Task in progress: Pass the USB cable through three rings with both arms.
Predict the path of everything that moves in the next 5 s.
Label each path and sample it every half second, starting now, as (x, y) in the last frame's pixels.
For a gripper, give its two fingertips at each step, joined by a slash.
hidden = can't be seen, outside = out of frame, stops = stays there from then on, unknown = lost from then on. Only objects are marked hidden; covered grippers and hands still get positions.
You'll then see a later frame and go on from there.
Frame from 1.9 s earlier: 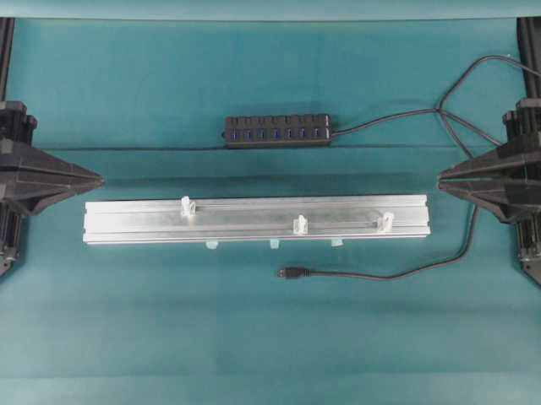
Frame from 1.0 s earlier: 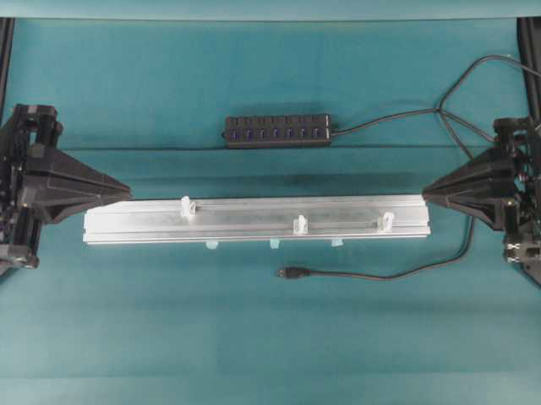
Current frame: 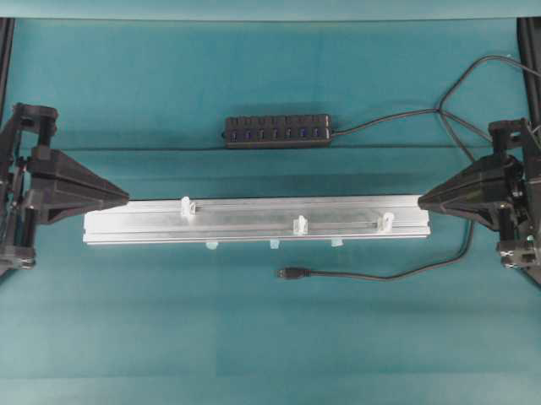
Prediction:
robot's left gripper: (131, 195)/(131, 197) (133, 199)/(133, 200) (131, 201)/(131, 203) (118, 199)/(117, 201) stops
robot's right gripper: (425, 202)/(425, 202) (411, 233)/(411, 233) (372, 250)/(372, 250) (332, 264)/(332, 264) (324, 267)/(324, 267) (328, 269)/(327, 258) (319, 289)/(317, 242) (312, 293)/(311, 248) stops

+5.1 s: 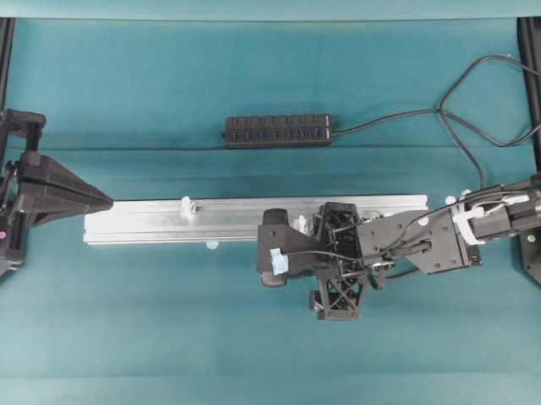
robot's left gripper: (117, 202)/(116, 204) (116, 202)/(116, 203) (116, 201)/(116, 203) (117, 201)/(117, 202) (116, 201)/(115, 202) (115, 200)/(115, 202) (109, 193)/(109, 194) (108, 192)/(108, 193) (108, 189)/(108, 190) stops
robot's right gripper: (314, 294)/(312, 252) (315, 275)/(315, 271) (315, 273)/(315, 271) (315, 272)/(315, 271) (317, 266)/(317, 264) (333, 252)/(332, 251) (374, 224)/(373, 223) (418, 202)/(418, 201) (448, 204)/(448, 203) (442, 220)/(442, 219) (438, 224)/(438, 223)

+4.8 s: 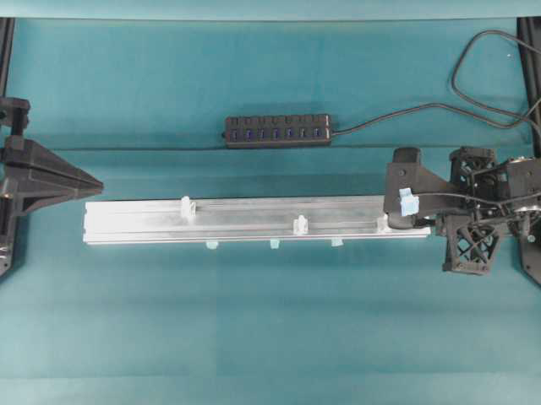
black USB cable plug: hidden hidden hidden (383, 222) (378, 221) (376, 220) (376, 220) (374, 220) stops
robot's left gripper: (108, 186)/(108, 187) (109, 183)/(109, 185) (110, 182)/(110, 184) (125, 183)/(125, 185) (169, 181)/(169, 183) (236, 187)/(236, 189) (276, 181)/(278, 204) (318, 182)/(324, 231) (355, 188)/(361, 236) (362, 195)/(368, 242) (368, 200)/(373, 247)
robot's right gripper: (439, 223)/(439, 222) (437, 224)/(437, 223) (426, 227)/(426, 226) (409, 225)/(409, 224) (400, 226)/(401, 225) (395, 224)/(395, 222) (396, 225)/(397, 224) (393, 225)/(393, 224) stops

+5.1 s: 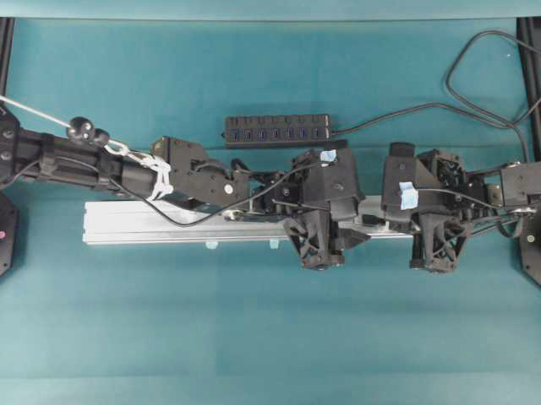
black USB cable plug: (370, 219) (370, 219) (370, 220) (370, 220) (370, 221) (370, 222) (369, 223) (362, 222) (354, 220) (350, 219) (348, 218)
robot's left gripper: (370, 201)/(376, 247) (370, 203)/(376, 249) (373, 203)/(379, 249) (375, 205)/(380, 246) (375, 224)/(376, 235) (376, 224)/(377, 236) (375, 228)/(376, 239) (366, 228)/(367, 239) (354, 222)/(355, 233) stops
robot's right gripper: (389, 225)/(389, 224) (389, 225)/(389, 224) (389, 225)/(389, 224) (388, 225)/(388, 224) (388, 225)/(388, 224) (388, 226)/(388, 225) (391, 238)/(393, 216) (396, 245)/(398, 198) (389, 242)/(391, 197) (363, 241)/(366, 199) (356, 237)/(358, 205)

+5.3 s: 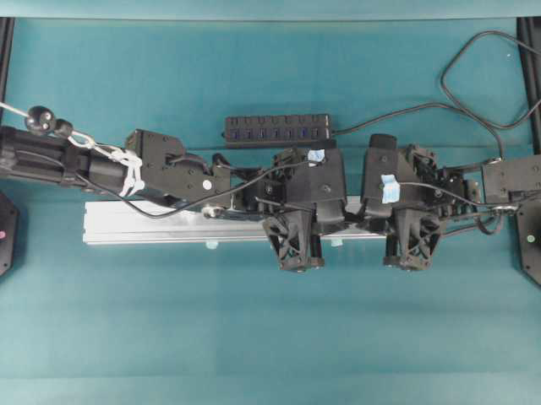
black USB cable plug: (347, 217) (344, 217) (342, 216) (337, 217) (324, 220) (313, 223) (309, 224) (304, 225) (296, 226) (290, 225) (290, 225)
robot's left gripper: (352, 219)/(353, 230) (347, 218)/(348, 229) (334, 214)/(336, 234) (300, 196)/(303, 233) (261, 195)/(263, 233) (258, 196)/(260, 233) (252, 198)/(254, 234) (251, 198)/(253, 234) (256, 198)/(257, 234) (273, 207)/(275, 241) (295, 212)/(297, 241)
robot's right gripper: (359, 225)/(360, 217) (355, 222)/(355, 220) (356, 222)/(356, 219) (349, 222)/(349, 220) (338, 223)/(338, 221) (329, 223)/(329, 221) (323, 224)/(323, 222) (320, 230)/(320, 228) (306, 229)/(306, 227) stops

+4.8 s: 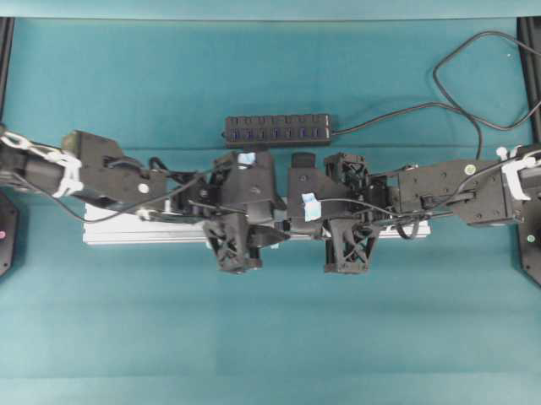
black USB cable plug: (290, 225) (290, 225) (290, 225) (290, 226) (290, 226) (290, 226) (277, 226) (261, 224) (253, 219) stops
robot's left gripper: (292, 210)/(294, 242) (295, 213)/(297, 240) (295, 216)/(297, 245) (295, 212)/(298, 251) (297, 224)/(297, 239) (298, 226)/(298, 238) (281, 226)/(281, 238) (264, 222)/(265, 234) (255, 216)/(256, 228) stops
robot's right gripper: (305, 229)/(305, 227) (305, 229)/(305, 227) (305, 231)/(305, 228) (305, 231)/(305, 229) (305, 232)/(305, 229) (305, 232)/(305, 229) (309, 255)/(308, 204) (288, 244)/(288, 194) (272, 242)/(272, 192) (265, 229)/(264, 216) (264, 224)/(264, 222)

